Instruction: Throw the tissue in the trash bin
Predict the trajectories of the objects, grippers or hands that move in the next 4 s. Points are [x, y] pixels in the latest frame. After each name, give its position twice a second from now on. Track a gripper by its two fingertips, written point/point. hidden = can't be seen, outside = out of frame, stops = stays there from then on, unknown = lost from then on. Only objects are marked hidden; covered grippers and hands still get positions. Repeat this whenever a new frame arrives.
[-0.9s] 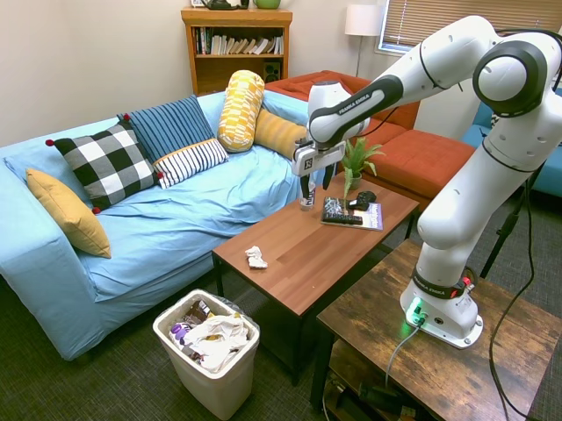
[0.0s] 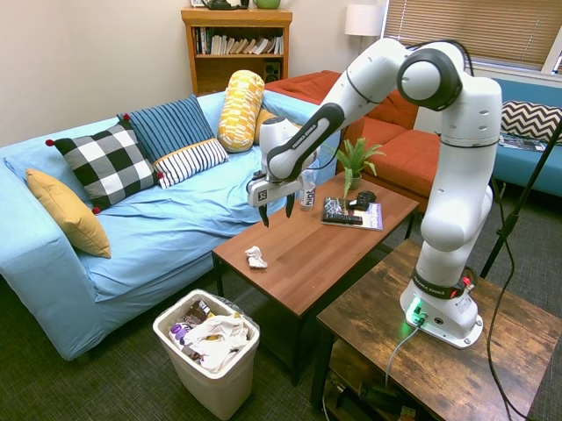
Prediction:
crumpled white tissue: [256, 258] [256, 258] [256, 258] [256, 258] [256, 258] [254, 255] [224, 261] [208, 290] [196, 322]
robot gripper: [267, 227]/[288, 218] [246, 247]/[268, 238] [247, 261]/[267, 252] [248, 266]/[264, 258] [249, 264]/[260, 258] [250, 257]/[255, 254] [220, 264]/[223, 260] [204, 277]/[209, 272] [191, 291]/[198, 285]

